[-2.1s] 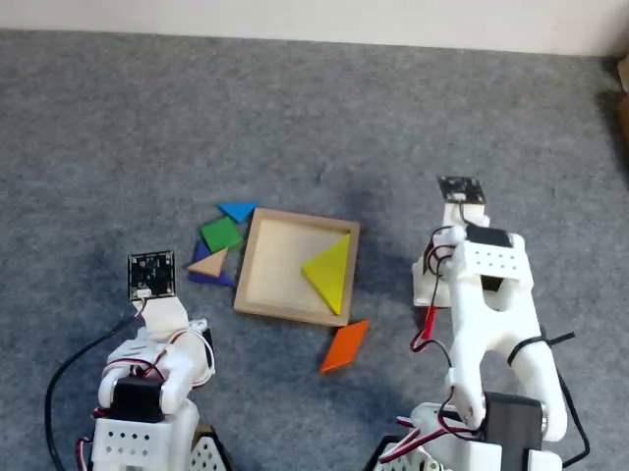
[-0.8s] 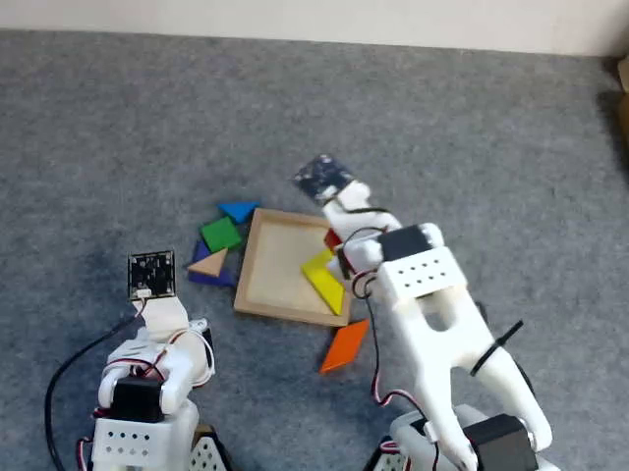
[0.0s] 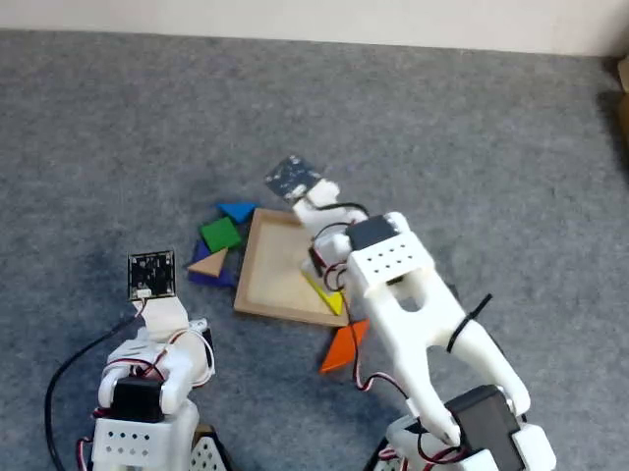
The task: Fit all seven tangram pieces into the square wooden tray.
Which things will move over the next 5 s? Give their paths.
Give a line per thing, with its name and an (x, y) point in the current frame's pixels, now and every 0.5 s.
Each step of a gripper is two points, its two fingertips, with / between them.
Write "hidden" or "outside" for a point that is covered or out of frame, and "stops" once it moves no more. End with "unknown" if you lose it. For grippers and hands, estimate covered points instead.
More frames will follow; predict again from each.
red large triangle: (336, 245) (339, 232) (346, 245) (325, 255) (312, 261) (313, 271) (317, 282) hidden hidden (296, 253) (293, 250)
right gripper: (323, 263)/(349, 241) (313, 279)/(340, 252) (335, 245)/(356, 232) (323, 249)/(339, 238) (312, 261)/(326, 250) (315, 262)/(327, 252) (321, 260)/(332, 252) (313, 294)/(323, 286) (299, 298)/(309, 290) (310, 256)/(321, 251) (314, 238)/(325, 234)

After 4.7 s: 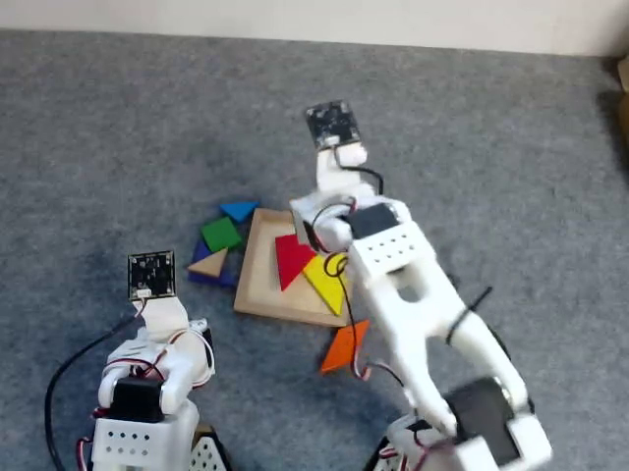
red large triangle: (296, 253) (292, 248) (279, 265) stops
right gripper: (320, 234)/(331, 230) (310, 241)/(320, 237) (293, 259)/(303, 254) (289, 262)/(299, 258) (275, 283)/(285, 277) (282, 284)/(292, 279) (301, 273)/(311, 268) (300, 276)/(310, 270) (300, 265)/(307, 257) (308, 272)/(312, 264) (307, 271)/(311, 262)

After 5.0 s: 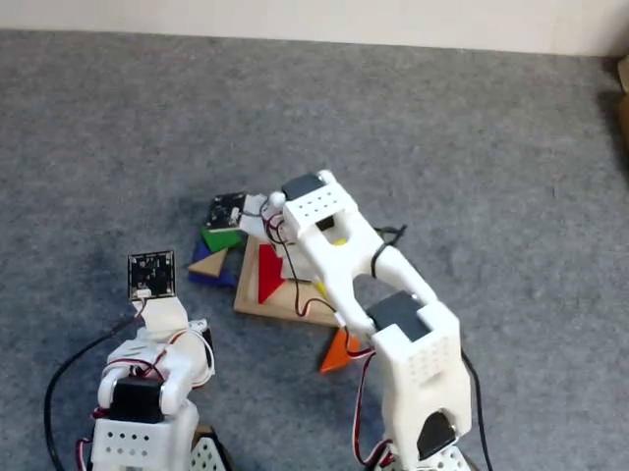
red large triangle: (278, 264) (277, 264) (268, 261) (261, 254) (257, 259) (252, 264) (252, 270) (252, 276) (254, 287) (257, 299) (257, 299)
yellow large triangle: (330, 271) (330, 271) (325, 278) (316, 275) (312, 278) (305, 282) (301, 284) stops
square wooden tray: (299, 266) (299, 266) (294, 270) (286, 264) (281, 268) (275, 272) (273, 274) stops
tan small triangle: (210, 264) (210, 264) (208, 263) (199, 253) (196, 254) stops
dark blue medium triangle: (207, 268) (207, 268) (205, 267) (194, 258) stops
right gripper: (307, 271)/(311, 262) (300, 269)/(303, 260) (297, 259)/(299, 250) (292, 252)/(294, 243) (286, 256)/(288, 247) (280, 260)/(282, 251) (276, 268)/(279, 259) (272, 289)/(276, 280) (284, 272)/(289, 264) (300, 246)/(306, 238) (298, 215)/(307, 208)

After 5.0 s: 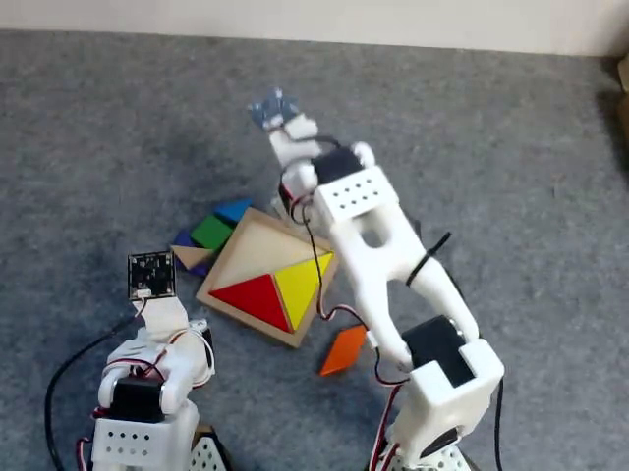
red large triangle: (257, 299) (257, 299) (257, 299) (265, 279) (291, 291) (312, 304) (298, 279) (293, 269) stops
yellow large triangle: (300, 287) (300, 287) (300, 287) (308, 268) (331, 277) (350, 285) (337, 263) (332, 254) stops
square wooden tray: (271, 276) (271, 276) (271, 276) (281, 257) (303, 266) (320, 276) (310, 253) (306, 244) stops
orange parallelogram: (345, 348) (345, 348) (345, 348) (345, 348) (352, 356) (360, 364) stops
right gripper: (298, 215)/(307, 208) (311, 248)/(319, 241) (317, 250)/(328, 245) (332, 232)/(342, 227) (351, 236)/(358, 228) (366, 241)/(370, 229) (360, 223)/(368, 208) (357, 208)/(367, 192) (357, 242)/(371, 225) (357, 306)/(373, 285) (357, 371)/(371, 342)

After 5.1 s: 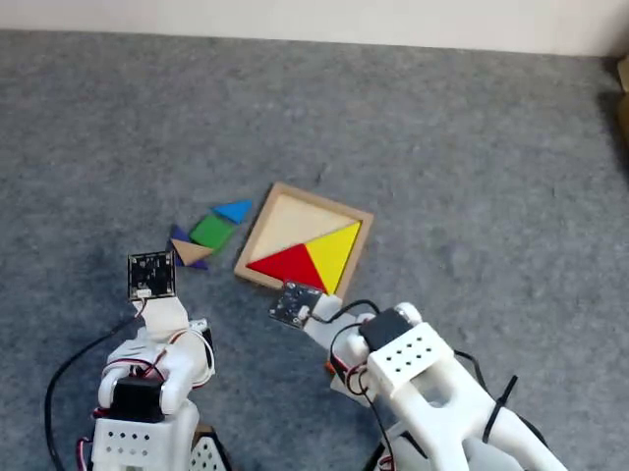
orange parallelogram: (361, 367) hidden hidden hidden hidden hidden hidden (302, 259) (300, 258) (296, 252) (292, 246)
right gripper: (357, 384)/(371, 353) (358, 383)/(370, 354) (358, 382)/(370, 355) (362, 325)/(371, 297) (327, 281)/(332, 254) (311, 280)/(313, 254) (309, 276)/(316, 251) (320, 268)/(339, 248) (316, 260)/(333, 244) (309, 242)/(323, 231) (297, 242)/(309, 232)

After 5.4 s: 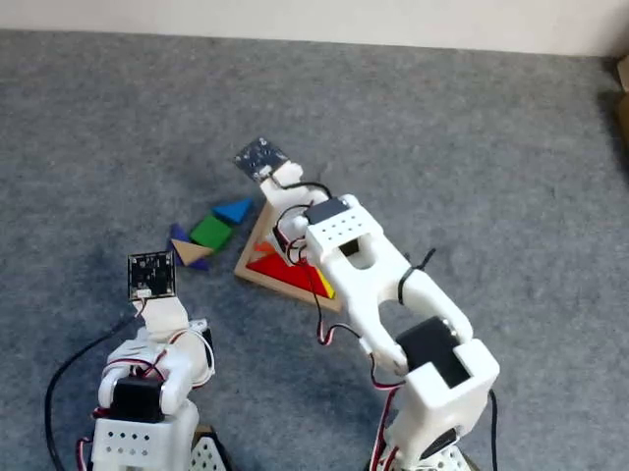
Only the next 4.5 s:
red large triangle: (293, 269) (294, 270) (294, 270) (294, 270) (294, 270) (294, 271) (295, 273) (295, 275) (296, 277) (302, 284)
square wooden tray: (306, 244) (306, 244) (306, 244) (306, 245) (306, 245) (305, 246) (305, 248) (305, 249) (305, 251) (308, 258)
orange parallelogram: (289, 241) (283, 231) (281, 230) (288, 233) (294, 236) (292, 240) (279, 246) (268, 250) (269, 252) (273, 259)
right gripper: (285, 250)/(295, 241) (279, 248)/(288, 239) (264, 231)/(273, 222) (276, 235)/(285, 226) (288, 240)/(297, 231) (292, 249)/(300, 240) (284, 265)/(292, 256) (279, 276)/(287, 267) (286, 272)/(293, 263) (288, 276)/(296, 267)

